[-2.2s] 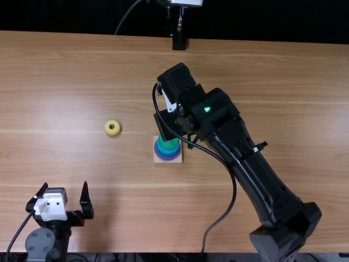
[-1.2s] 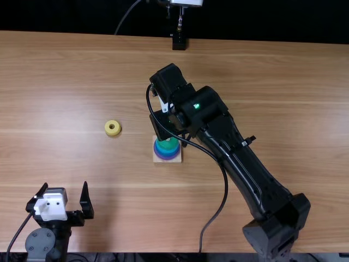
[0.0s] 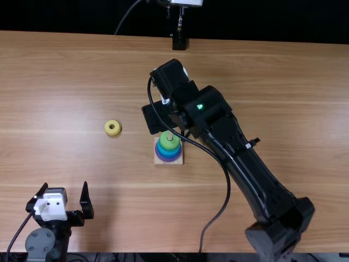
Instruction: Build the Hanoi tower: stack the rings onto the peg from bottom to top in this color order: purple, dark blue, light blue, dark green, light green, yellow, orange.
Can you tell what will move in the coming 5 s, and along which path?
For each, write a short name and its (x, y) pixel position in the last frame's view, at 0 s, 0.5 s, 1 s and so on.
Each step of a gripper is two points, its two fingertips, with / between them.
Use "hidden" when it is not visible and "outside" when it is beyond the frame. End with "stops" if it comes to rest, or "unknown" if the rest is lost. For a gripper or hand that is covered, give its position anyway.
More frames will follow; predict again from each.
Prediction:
robot's left gripper: (50, 184)/(86, 183) (50, 184)/(86, 183) (50, 184)/(86, 183) (50, 184)/(86, 183) (50, 184)/(86, 183) (50, 184)/(86, 183) (49, 184)/(86, 183) (49, 184)/(86, 183) (49, 184)/(86, 183) (49, 184)/(86, 183) (34, 169)/(76, 168)
robot's right gripper: (149, 116)/(182, 103) (201, 94)/(241, 87) (275, 117)/(315, 123) (277, 151)/(318, 155) (262, 174)/(299, 176) (256, 179)/(292, 180) (255, 181)/(291, 182) stops

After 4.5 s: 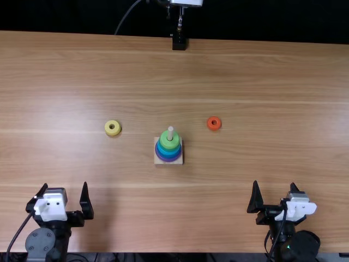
robot's left gripper: (49, 185)/(86, 183) (33, 166)/(75, 165) (43, 124)/(84, 123) (79, 110)/(115, 113) (94, 124)/(126, 128) (97, 125)/(127, 130) (98, 127)/(128, 132) (99, 123)/(129, 129) (102, 126)/(126, 130) (105, 126)/(121, 129) (102, 120)/(119, 124)

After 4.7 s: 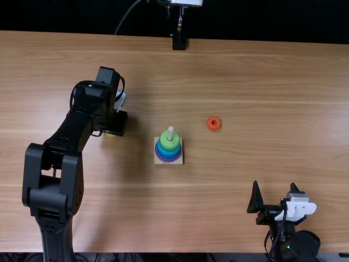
yellow ring: (112, 128) hidden hidden hidden hidden hidden hidden hidden hidden (167, 140) (167, 140)
robot's left gripper: (104, 127)/(120, 130) (100, 115)/(117, 119) (118, 111)/(136, 117) (140, 108)/(160, 114) (153, 115)/(172, 121) (157, 119)/(176, 125) (163, 123)/(181, 129) (163, 125)/(181, 131) (156, 133)/(180, 141) (161, 113)/(191, 123) (103, 92)/(141, 99)

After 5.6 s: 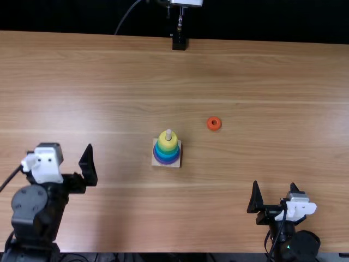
robot's left gripper: (51, 145)/(91, 145) (57, 178)/(93, 177) (57, 179)/(93, 179) (59, 182)/(95, 184) stops
robot's right gripper: (255, 182)/(290, 183) (255, 182)/(290, 183) (255, 182)/(290, 183) (255, 182)/(290, 183) (255, 182)/(290, 183) (255, 182)/(290, 183) (255, 182)/(290, 183) (273, 169)/(312, 173) (275, 131)/(313, 139) (238, 130)/(272, 132) (228, 124)/(261, 125)

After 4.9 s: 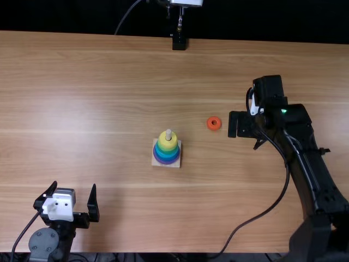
robot's right gripper: (230, 125)/(264, 126) (209, 120)/(240, 118) (205, 123)/(235, 120) (199, 123)/(228, 120) (198, 122)/(227, 120) (205, 122)/(219, 122) (202, 121)/(216, 120) (200, 129)/(216, 126) (176, 121)/(193, 116) (160, 126)/(177, 121) (160, 126)/(177, 121)

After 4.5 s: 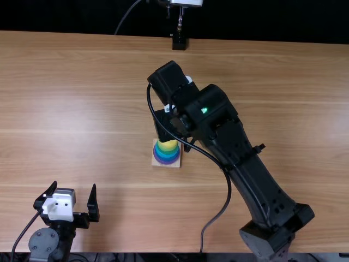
robot's right gripper: (160, 126)/(177, 121) (160, 126)/(177, 121) (157, 129)/(173, 124) (158, 131)/(174, 126) (160, 138)/(177, 133) (149, 133)/(178, 125) (193, 109)/(229, 106) (262, 122)/(303, 127) (268, 158)/(309, 159) (258, 176)/(297, 173) (257, 180)/(294, 180)

